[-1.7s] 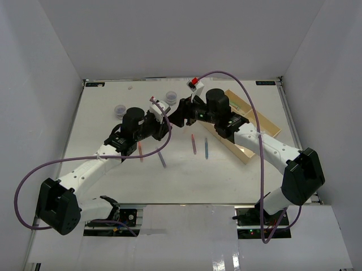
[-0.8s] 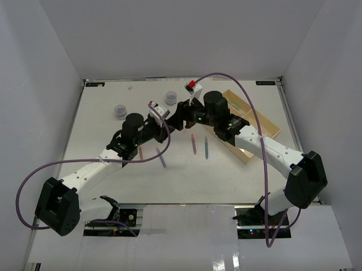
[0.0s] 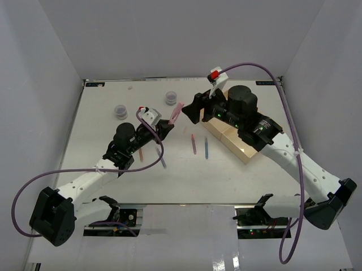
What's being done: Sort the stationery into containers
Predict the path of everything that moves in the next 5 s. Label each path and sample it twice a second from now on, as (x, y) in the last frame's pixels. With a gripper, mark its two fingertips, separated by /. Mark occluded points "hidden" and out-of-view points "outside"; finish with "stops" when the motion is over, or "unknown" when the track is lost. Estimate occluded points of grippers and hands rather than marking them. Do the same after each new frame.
pink correction tape: (176, 113) (176, 114) (175, 116) (175, 118) (175, 118) (174, 120) (173, 121) (172, 121) (172, 123) stops
robot's right gripper: (182, 108)/(194, 101) (177, 104)/(187, 99) (176, 107)/(183, 103) (176, 107)/(180, 105) (176, 108)/(181, 105) (176, 112)/(181, 109) (175, 117)/(178, 115) (175, 118)/(177, 116) (174, 119)/(176, 118) (175, 122)/(177, 121) (175, 124)/(177, 123)

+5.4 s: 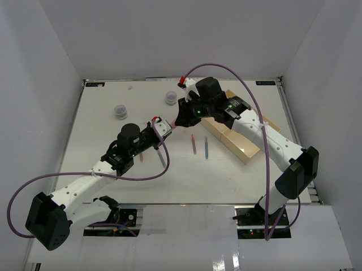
pink correction tape: (173, 124) (173, 124) (179, 126) (208, 119) (240, 100) (238, 101) (234, 103) (232, 104) (232, 104) (232, 104) hidden
blue highlighter: (206, 148) (206, 148) (206, 148) (206, 148) (206, 148) (206, 148) (206, 148) (206, 148) (207, 147) (207, 142) (212, 122)
robot's left gripper: (169, 127)/(172, 131) (169, 127)/(172, 131) (169, 120)/(176, 130) (161, 112)/(176, 127) (154, 113)/(172, 121) (154, 116)/(171, 123) (154, 115)/(171, 123) (151, 114)/(169, 120) (136, 114)/(154, 113) stops
robot's right gripper: (175, 124)/(177, 123) (175, 123)/(177, 122) (179, 126)/(181, 125) (212, 116)/(214, 115) (242, 99)/(244, 100) (238, 96)/(240, 97) (235, 99)/(244, 103) (223, 100)/(235, 99) (203, 143)/(211, 141) (207, 146)/(208, 146) (208, 116)/(209, 115)

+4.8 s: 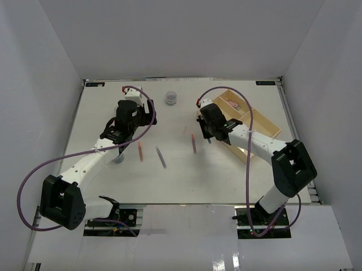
blue highlighter: (206, 134) (219, 115) (223, 121) hidden (228, 116) (228, 116) (228, 116) hidden hidden (228, 116) (228, 116)
purple highlighter: (161, 158) (161, 158) (161, 158) (161, 158) (161, 158) (161, 158) hidden hidden hidden (225, 117) (225, 117)
robot's left gripper: (136, 112)/(155, 112) (137, 112)/(155, 112) (138, 112)/(156, 112) (130, 108)/(149, 108) (118, 105)/(139, 103) (118, 105)/(138, 103) (120, 105)/(140, 104) (123, 107)/(143, 106) (124, 107)/(144, 106) stops
robot's right gripper: (205, 131)/(206, 131) (218, 112)/(219, 112) (216, 112)/(224, 107) (181, 133)/(193, 126) (160, 159)/(170, 151) (161, 156)/(164, 154) (185, 131)/(186, 131) (218, 114)/(219, 114) (214, 110)/(223, 105) (193, 136)/(203, 132) (193, 152)/(201, 149)

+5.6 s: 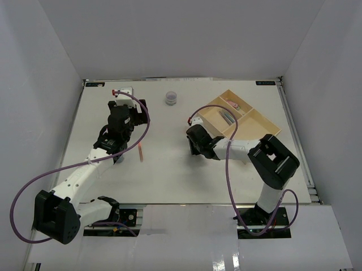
pink highlighter: hidden hidden (189, 128) (185, 130) (183, 129) stops
robot's left gripper: (127, 108)/(146, 108) (134, 112)/(153, 112) (156, 117)/(170, 118) (175, 126)/(184, 126) (178, 122)/(184, 122) (180, 122)/(183, 122) stops
robot's right gripper: (193, 148)/(197, 147) (197, 144)/(198, 144) (191, 134)/(192, 134) (186, 135)/(187, 134) (184, 135)/(185, 134) (184, 135)/(185, 134) (184, 135)/(185, 134) (184, 134)/(185, 134) (180, 141)/(188, 134) (177, 141)/(188, 126) (176, 139)/(184, 128)

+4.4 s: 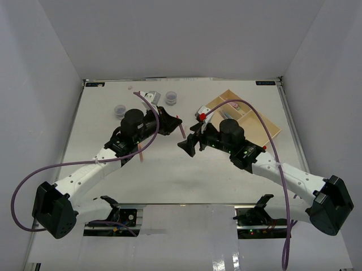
pink highlighter: (182, 127) (182, 128) (182, 129) (186, 130) (197, 132) (202, 136) (203, 140) (204, 141) (205, 142) (203, 142) (193, 141)
translucent pink pen cap: hidden hidden hidden hidden hidden hidden (149, 124) (149, 124) (149, 124) (148, 122) (152, 112)
robot's left gripper: (180, 120)/(181, 120) (181, 121)/(183, 122) (182, 123)/(184, 124) (178, 122)/(185, 125) (151, 118)/(169, 119) (142, 125)/(152, 120) (142, 128)/(149, 122) (140, 125)/(147, 119) (143, 125)/(147, 122) (145, 126)/(146, 125) (150, 102)/(152, 101)
robot's right gripper: (178, 143)/(189, 128) (176, 139)/(184, 127) (177, 136)/(181, 131) (180, 134)/(181, 133) (197, 138)/(198, 137) (200, 142)/(201, 141) (200, 146)/(201, 145) (201, 146)/(202, 145) (201, 147)/(203, 146) (201, 148)/(202, 147) (189, 146)/(190, 145)

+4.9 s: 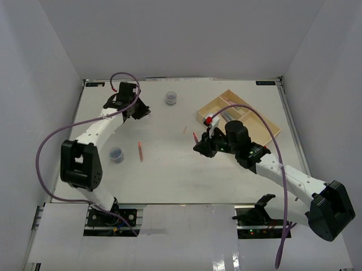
pink highlighter: (197, 142) (177, 139) (170, 137) (171, 133) (172, 132) (172, 130) (171, 128) (171, 126) stops
translucent pink pen cap: (149, 115) (161, 105) (167, 113) (167, 114) (168, 115) (169, 116) (170, 117) stops
robot's left gripper: (148, 112)/(149, 111) (160, 101)/(161, 102) (167, 109)/(167, 110) (167, 111)/(168, 112) (168, 111)/(169, 112) (169, 112)/(170, 114) (170, 114)/(171, 115) (170, 113)/(171, 114) (170, 113)/(171, 115) (169, 113)/(174, 119) (164, 98)/(173, 106)
robot's right gripper: (193, 147)/(194, 146) (173, 144)/(174, 143) (165, 141)/(166, 140) (166, 137)/(167, 135) (167, 135)/(168, 134) (167, 134)/(168, 133) (166, 133)/(167, 131) (166, 130)/(167, 128) (167, 130)/(168, 128) (167, 127)/(168, 126) (169, 131)/(170, 130)

